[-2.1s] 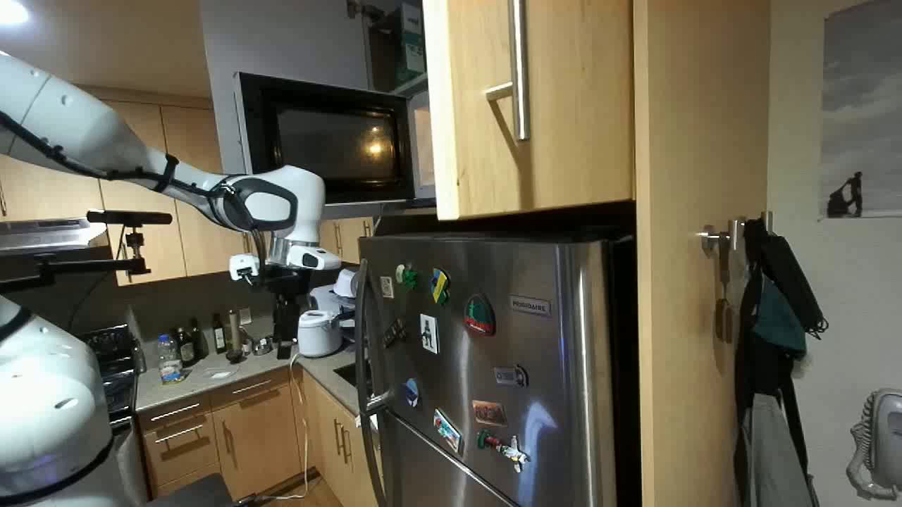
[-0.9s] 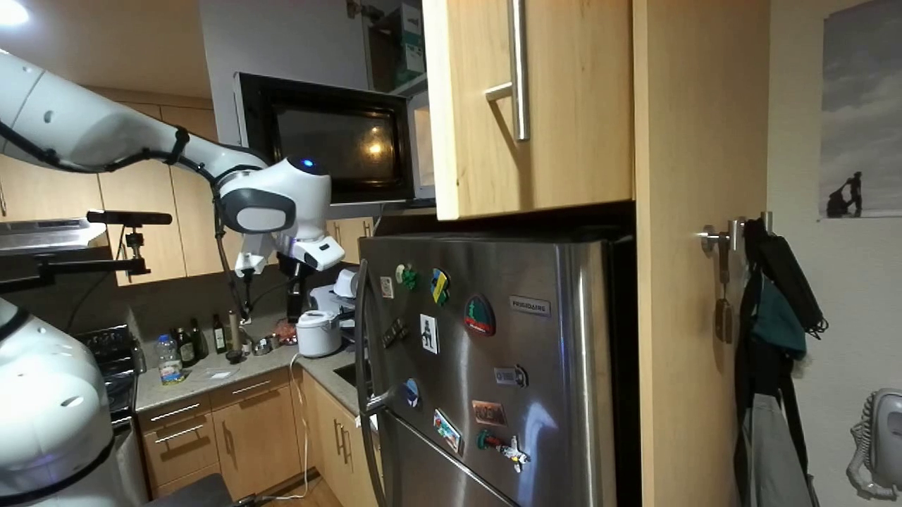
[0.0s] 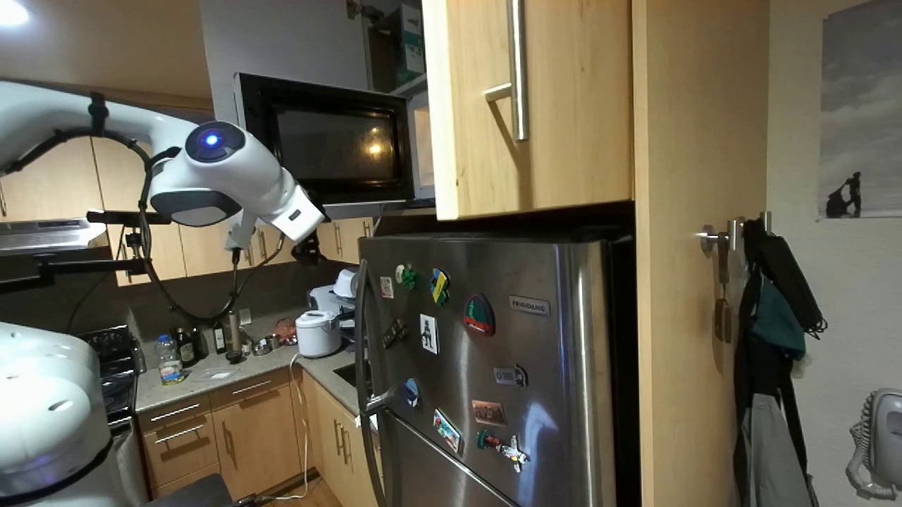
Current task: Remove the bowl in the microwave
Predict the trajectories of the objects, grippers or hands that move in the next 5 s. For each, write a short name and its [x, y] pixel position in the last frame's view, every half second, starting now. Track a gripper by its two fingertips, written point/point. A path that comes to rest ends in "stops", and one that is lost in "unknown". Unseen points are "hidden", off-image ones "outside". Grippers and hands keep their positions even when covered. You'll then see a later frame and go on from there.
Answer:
gripper: [324, 259]/[327, 223] [328, 253]/[329, 216] [349, 222]/[352, 182] [381, 177]/[381, 132] [378, 179]/[378, 135] [378, 177]/[378, 134] [390, 168]/[392, 124] [399, 170]/[400, 129] [406, 159]/[410, 117] [429, 141]/[435, 96] [443, 156]/[451, 114]

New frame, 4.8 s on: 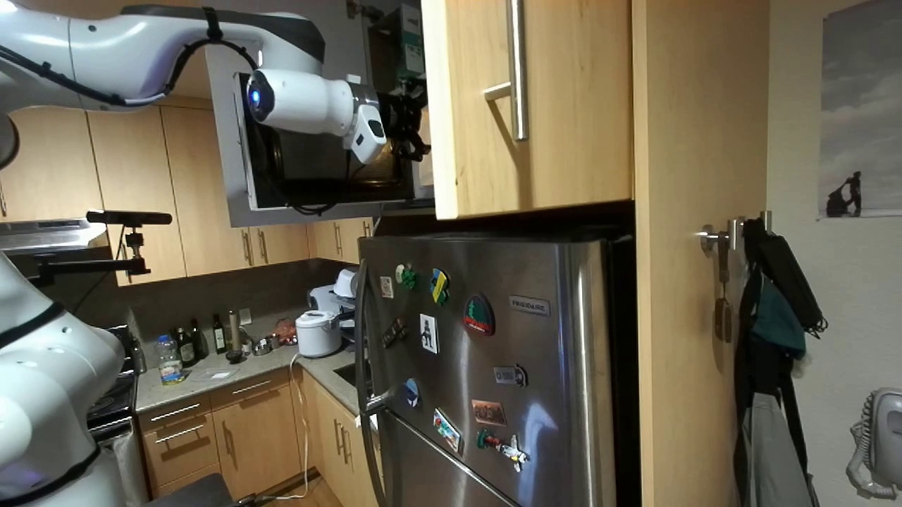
gripper: [438, 149]/[445, 106] [448, 179]/[460, 140] [451, 185]/[466, 147] [448, 179]/[462, 141] [439, 177]/[453, 142] [446, 177]/[463, 142] [453, 175]/[471, 140] [448, 167]/[468, 133] [447, 183]/[468, 150] [437, 174]/[459, 144] [443, 167]/[465, 138]

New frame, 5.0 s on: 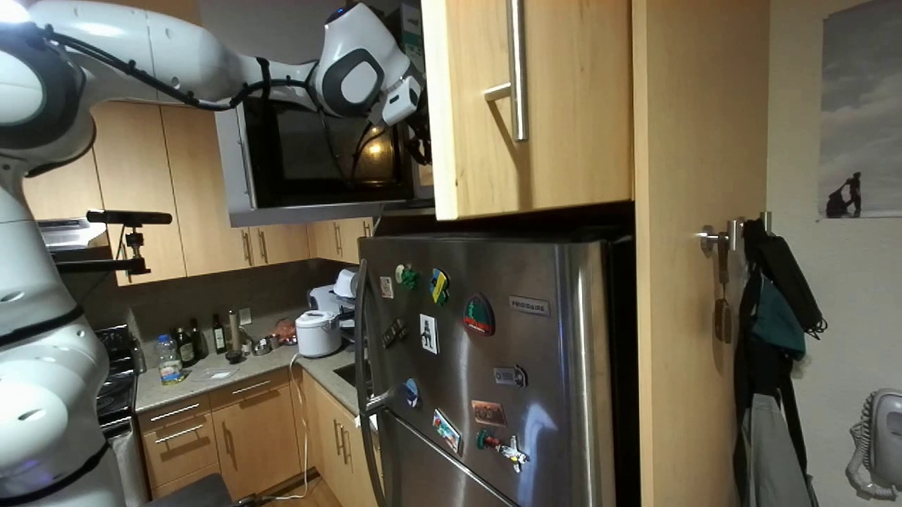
gripper: [443, 167]/[465, 138] [437, 166]/[460, 141] [442, 167]/[465, 144] [452, 172]/[475, 149] [457, 173]/[478, 150] [463, 175]/[483, 155] [472, 170]/[479, 162] [475, 165]/[476, 163] [475, 162]/[476, 160] [471, 150]/[473, 148] [467, 147]/[469, 145]

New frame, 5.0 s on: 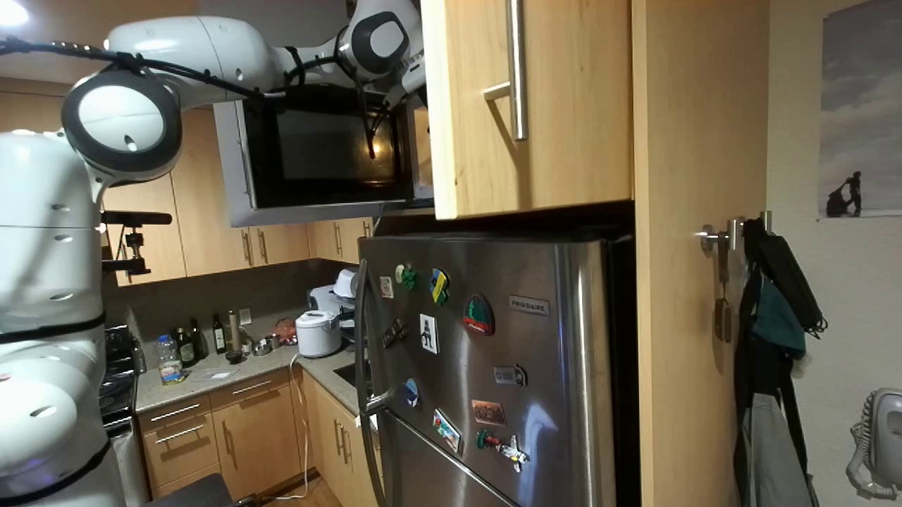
clear plastic bowl: hidden hidden hidden [443, 189] [433, 192] [422, 197] [415, 210] [412, 220] [421, 216] [429, 212] [436, 217]
gripper: [467, 147]/[469, 145] [456, 163]/[458, 161] [438, 168]/[440, 166] [422, 182]/[424, 181] [411, 193]/[414, 191] [396, 196]/[399, 195] [380, 212]/[383, 212] [382, 220]/[385, 219] [391, 211]/[394, 210] [408, 207]/[411, 207] [419, 215]/[421, 214]

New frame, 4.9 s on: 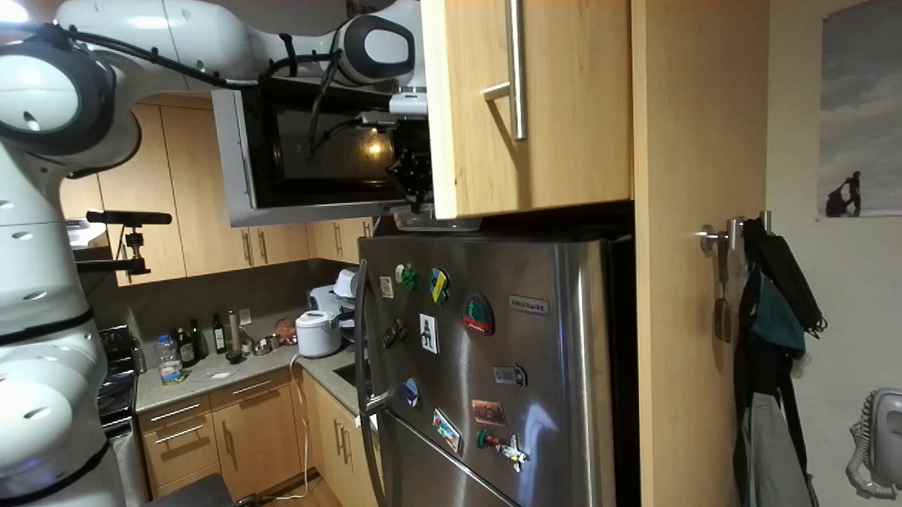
gripper: [417, 213]/[420, 213] [422, 215]/[424, 215] [423, 217]/[427, 216] [420, 219]/[440, 215] [421, 218]/[441, 214] [417, 213]/[447, 206] [418, 212]/[449, 205] [413, 200]/[445, 192] [402, 179]/[434, 170] [388, 177]/[422, 167] [367, 189]/[402, 182]

